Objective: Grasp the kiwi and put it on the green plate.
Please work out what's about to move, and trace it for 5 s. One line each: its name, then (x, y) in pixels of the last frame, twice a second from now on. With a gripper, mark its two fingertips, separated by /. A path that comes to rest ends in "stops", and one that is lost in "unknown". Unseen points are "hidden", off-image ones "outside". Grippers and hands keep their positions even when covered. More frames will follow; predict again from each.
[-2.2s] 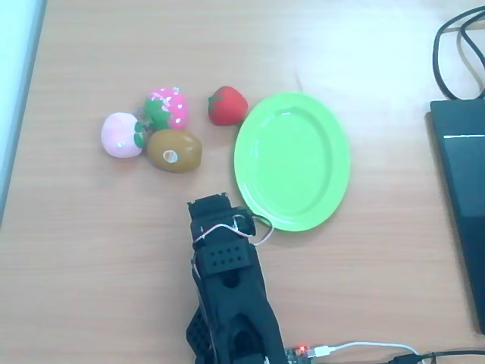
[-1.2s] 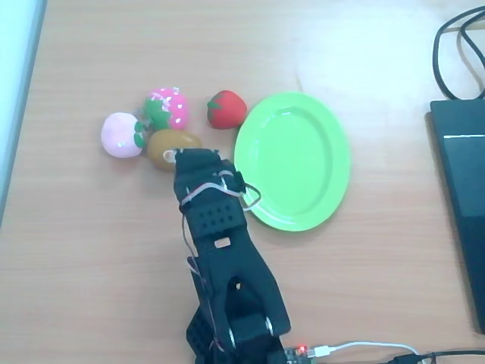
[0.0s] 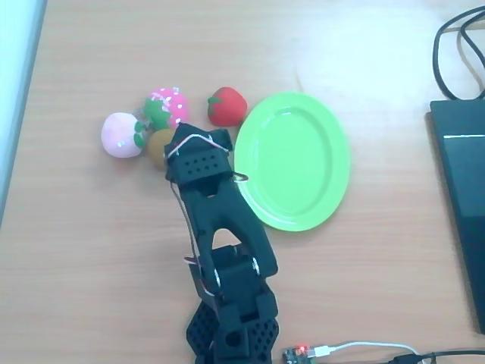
brown kiwi: (174, 150) (174, 150) (174, 150) (174, 150) (174, 150) hidden hidden (170, 121) (192, 123) (230, 127) hidden
gripper: (189, 168)/(202, 141) (179, 167)/(195, 130) (180, 164)/(198, 124) (185, 167)/(202, 127) (185, 172)/(200, 133) (178, 173)/(191, 137) (172, 168)/(181, 137) (170, 153)/(178, 121) (202, 139)/(211, 107) (237, 145)/(247, 113) (267, 157)/(280, 129)

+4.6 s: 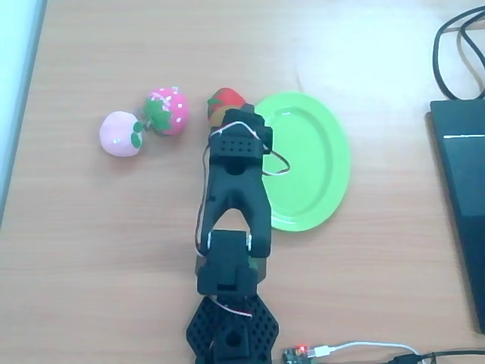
brown kiwi: (238, 127) hidden (279, 158) (290, 159) (290, 158) (287, 157) (298, 157) (295, 150) (297, 142) (300, 135) (303, 127)
gripper: (243, 149)/(253, 118) (269, 163)/(283, 135) (278, 176)/(295, 150) (294, 176)/(313, 152) (289, 173)/(309, 148) (279, 172)/(301, 142) (284, 173)/(310, 140) (280, 172)/(305, 137) (257, 162)/(263, 145) (240, 175)/(240, 174) (221, 202)/(221, 202)

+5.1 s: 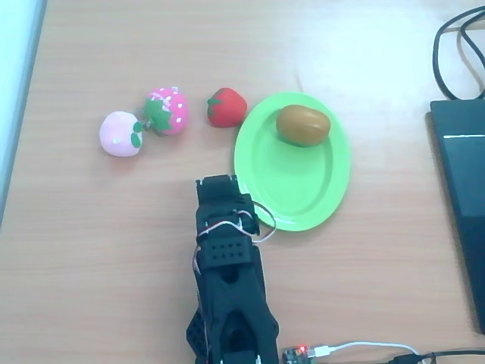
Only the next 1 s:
gripper: (222, 206)/(222, 205) (221, 221)/(221, 221) (223, 233)/(223, 233)

